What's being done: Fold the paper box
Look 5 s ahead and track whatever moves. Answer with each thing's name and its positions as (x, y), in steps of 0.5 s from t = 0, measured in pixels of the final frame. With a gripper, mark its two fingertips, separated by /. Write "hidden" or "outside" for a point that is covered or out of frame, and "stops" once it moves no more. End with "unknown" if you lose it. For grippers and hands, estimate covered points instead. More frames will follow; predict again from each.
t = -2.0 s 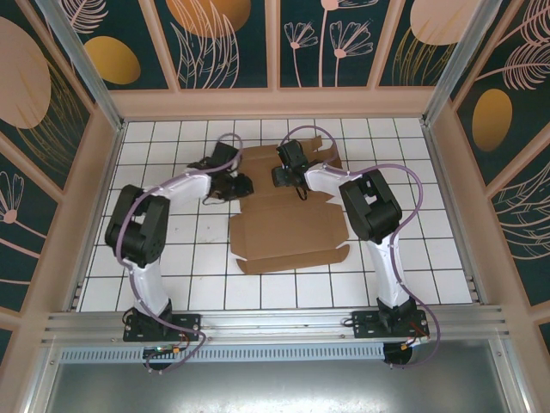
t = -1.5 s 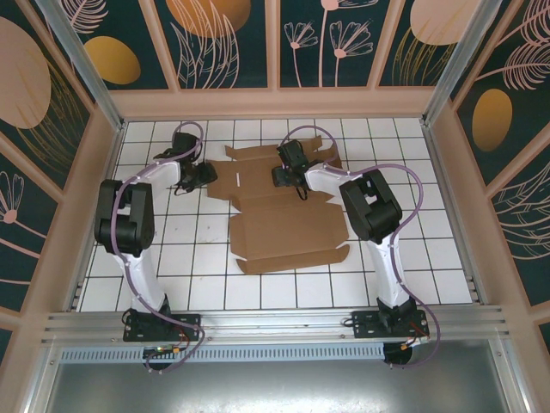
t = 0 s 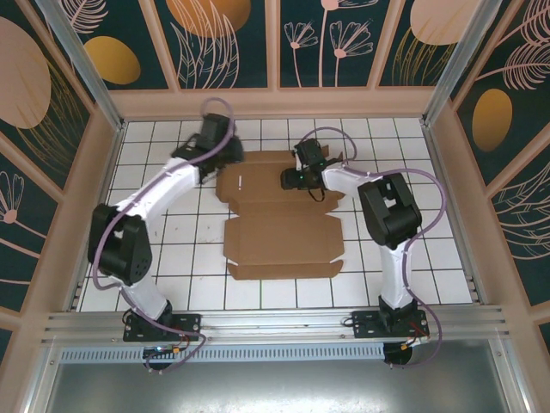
brown cardboard box: (282, 212) (283, 209) (266, 188) (265, 189) (268, 188) (271, 186) (268, 187) (266, 186) (263, 187) stops
robot's left gripper: (233, 149)/(237, 148) (268, 191)/(268, 191) (274, 172)/(274, 172) (241, 176)/(241, 175) (241, 187)/(241, 187) (244, 188)/(244, 188) (257, 181)/(260, 179) (257, 128)/(263, 119) (268, 123)/(275, 111) (273, 130)/(273, 130) (262, 130)/(262, 130)
robot's right gripper: (286, 182)/(302, 181) (301, 173)/(314, 173) (301, 204)/(316, 204) (324, 163)/(342, 169) (316, 173)/(330, 176) (318, 168)/(319, 167) (307, 153)/(309, 151) (303, 142)/(304, 140) (297, 144)/(298, 142) (290, 151)/(293, 144) (274, 152)/(280, 148)

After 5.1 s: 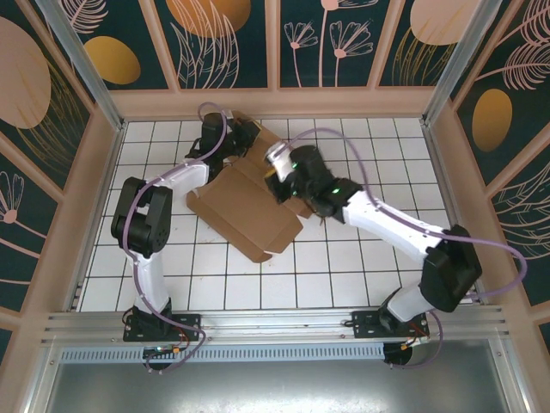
brown cardboard box: (259, 188) (258, 190) (255, 192) (253, 194) (253, 193) (254, 192) (254, 190) (251, 188) (244, 189) (246, 192) (248, 192)
robot's left gripper: (259, 128)/(259, 128) (245, 134)/(245, 134) (235, 139)/(235, 138) (231, 141)/(231, 141) (233, 142)/(233, 141) (241, 147)/(244, 140) (254, 152)/(255, 148) (249, 146)/(249, 146) (235, 144)/(235, 144) (234, 154)/(234, 154) (237, 151)/(237, 151)
robot's right gripper: (267, 177)/(268, 176) (263, 235)/(263, 235) (287, 226)/(289, 225) (284, 148)/(297, 145) (286, 162)/(299, 157) (286, 164)/(299, 159) (287, 164)/(299, 159) (278, 166)/(292, 160) (268, 226)/(272, 224) (282, 224)/(285, 223) (294, 225)/(299, 222)

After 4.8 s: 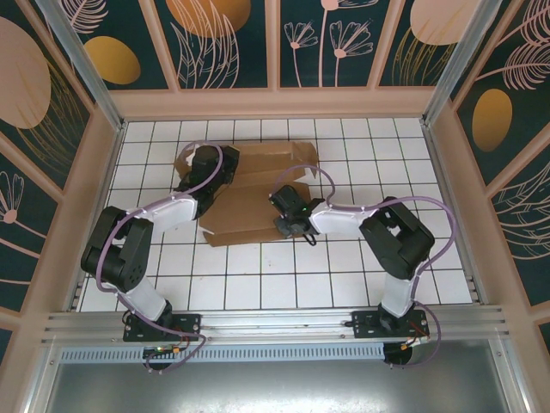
robot's right gripper: (287, 223)/(290, 222) (289, 201)/(302, 196) (290, 152)/(306, 155) (280, 153)/(292, 158) (296, 171)/(306, 174) (289, 184)/(297, 185) (298, 176)/(308, 178) (285, 182)/(293, 184) (293, 181)/(301, 180) (329, 167)/(337, 167) (306, 176)/(313, 171)

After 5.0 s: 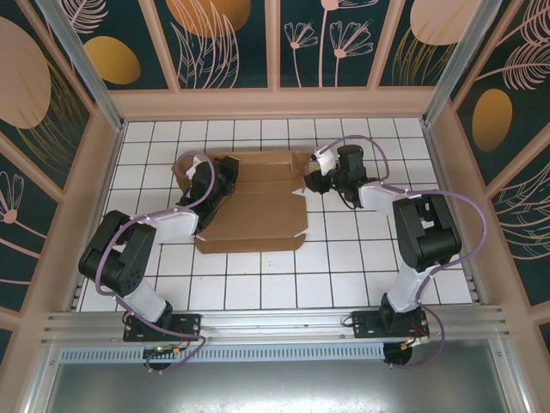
robot's right gripper: (305, 177)/(313, 172) (295, 182)/(303, 175) (298, 178)/(300, 176) (296, 195)/(299, 191) (326, 163)/(333, 158) (315, 177)/(324, 169) (306, 179)/(314, 170) (317, 178)/(321, 172) (310, 174)/(316, 165) (297, 177)/(302, 167) (293, 170)/(298, 164)

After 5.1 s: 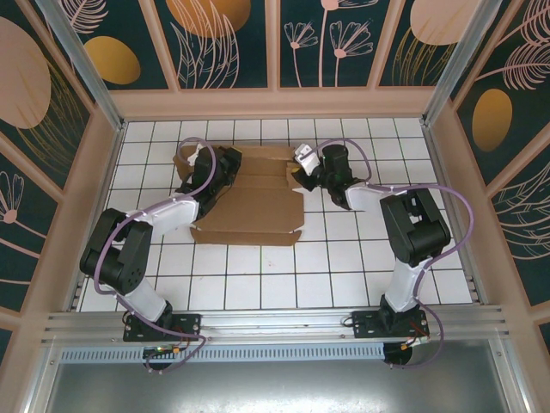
brown cardboard box: (243, 194) (246, 195) (247, 197) (248, 199) stops
robot's right gripper: (293, 170)/(298, 164) (293, 168)/(300, 162) (290, 169)/(296, 164) (286, 169)/(294, 163) (290, 164)/(295, 161) (284, 172)/(295, 166) (281, 182)/(295, 173) (289, 177)/(296, 174) (285, 190)/(301, 182) (284, 175)/(297, 169) (294, 171)/(301, 169)

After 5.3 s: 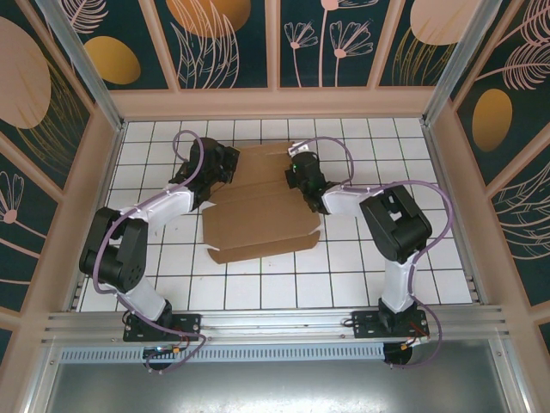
robot's right gripper: (298, 164)/(299, 164) (294, 169)/(300, 168) (295, 169)/(296, 169) (293, 167)/(294, 167) (290, 170)/(308, 167) (298, 169)/(315, 165) (294, 160)/(300, 159) (293, 160)/(306, 158) (296, 174)/(300, 174) stops

